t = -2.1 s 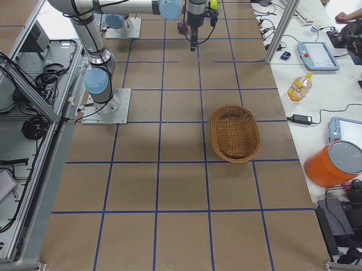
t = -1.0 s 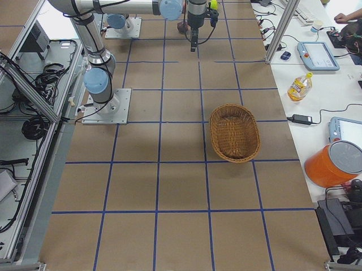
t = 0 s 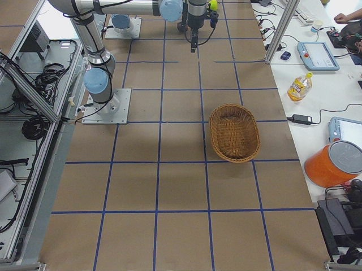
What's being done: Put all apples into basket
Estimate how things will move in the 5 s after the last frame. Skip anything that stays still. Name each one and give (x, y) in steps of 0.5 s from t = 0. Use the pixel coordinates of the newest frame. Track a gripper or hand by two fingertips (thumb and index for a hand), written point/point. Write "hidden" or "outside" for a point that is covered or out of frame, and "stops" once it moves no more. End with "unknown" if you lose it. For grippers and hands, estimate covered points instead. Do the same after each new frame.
dark red apple: (182, 28) (186, 32) (190, 37) (193, 47) (197, 56) (200, 58) (203, 58) (206, 58) stops
robot's left gripper: (183, 21)/(182, 27) (185, 23)/(185, 29) (190, 34)/(192, 40) (191, 48)/(194, 54) (194, 47)/(197, 53) (200, 28)/(202, 34) (198, 1)/(198, 6) outside outside/(184, 3) (183, 4)/(180, 10) (184, 5)/(181, 10)
robot's right gripper: (193, 41)/(193, 52) (193, 41)/(193, 52) (193, 41)/(193, 52) (192, 41)/(192, 53) (192, 42)/(192, 53) (193, 42)/(193, 53) (195, 45)/(194, 56) (204, 45)/(200, 56) (206, 45)/(201, 54) (208, 46)/(202, 55) (211, 48)/(206, 56)

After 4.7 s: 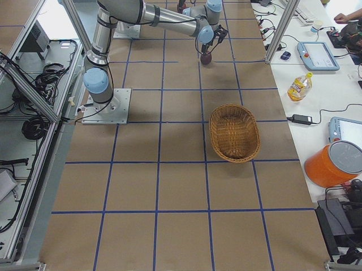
dark red apple: (206, 58) (206, 59) (205, 59) (208, 59) (212, 60) (218, 69) (225, 97) (232, 124) (233, 133) (233, 140) (234, 143)
red-yellow apple: (182, 8) (184, 9) (187, 10) (189, 18) (192, 33) (193, 45) (194, 52) (196, 59) stops
robot's left gripper: (183, 5)/(180, 10) (184, 4)/(182, 9) (187, 4)/(187, 9) (189, 14)/(190, 20) (191, 29)/(193, 35) (193, 45)/(196, 51) (195, 54)/(197, 60) (197, 48)/(198, 56) (200, 27)/(201, 35) (207, 4)/(208, 10) outside/(213, 4)
robot's right gripper: (210, 45)/(204, 54) (210, 49)/(204, 58) (208, 52)/(203, 60) (207, 54)/(202, 61) (212, 49)/(207, 56) (220, 61)/(216, 69) (226, 89)/(225, 99) (232, 117)/(233, 128) (234, 132)/(236, 143) (234, 135)/(236, 147) (231, 123)/(232, 137)

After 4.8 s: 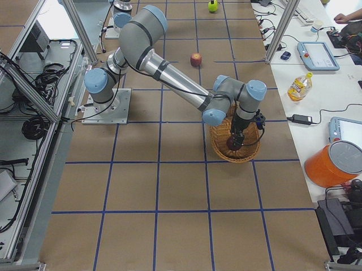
red-yellow apple: (196, 60) (196, 60) (196, 60) (196, 60) (196, 60) (196, 60) (197, 61) (205, 64) (212, 68) (220, 88) (225, 108)
green apple: (213, 6) (213, 6) (213, 6) (213, 6) (211, 8) (209, 10) (206, 16) (201, 31) (196, 46) hidden hidden
human hand: (337, 21)/(334, 19) (337, 20)/(334, 19) (338, 19)/(335, 18) (339, 18)/(335, 18) outside outside outside outside (349, 23)/(346, 23) (341, 27)/(338, 26) (337, 28)/(334, 25)
robot's left gripper: outside/(212, 4) outside/(213, 4) outside/(212, 5) (213, 2)/(211, 9) (214, 1)/(212, 7) (211, 2)/(209, 8) (205, 11)/(205, 17) (198, 23)/(198, 30) (195, 41)/(194, 48) (197, 51)/(197, 58) (199, 46)/(200, 53)
robot's right gripper: (232, 133)/(234, 146) (228, 96)/(228, 110) (220, 64)/(217, 75) (210, 50)/(205, 59) (204, 49)/(199, 58) (200, 52)/(195, 61) (199, 54)/(194, 62) (205, 51)/(200, 58) (215, 58)/(211, 67) (223, 81)/(221, 90) (228, 104)/(228, 115)

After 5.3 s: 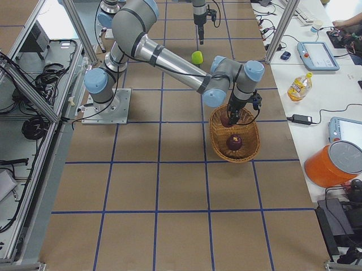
red-yellow apple: (227, 120) (227, 125) (226, 130) stops
robot's left gripper: (201, 35)/(202, 42) (200, 7)/(202, 14) outside stops
robot's right gripper: (229, 114)/(230, 124) (228, 120)/(229, 131) (228, 122)/(230, 134) (226, 116)/(228, 130) (223, 82)/(223, 95) (214, 58)/(216, 69) (206, 49)/(208, 59) (200, 48)/(202, 58) (199, 50)/(201, 60) stops

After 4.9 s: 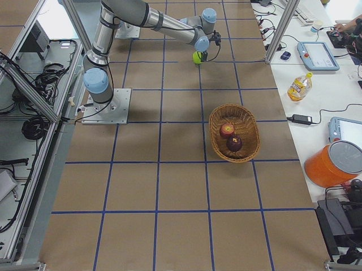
green apple: (198, 57) (210, 62) (220, 74) (224, 98) (225, 109) (224, 113) (223, 117) stops
robot's right gripper: (200, 52)/(202, 61) (211, 50)/(212, 60) (226, 68)/(226, 79) (228, 96)/(230, 107) (229, 106)/(231, 117) (229, 107)/(232, 120) (228, 103)/(230, 116) (222, 73)/(223, 87) (208, 43)/(206, 55) (198, 41)/(197, 52) (196, 40)/(196, 52)

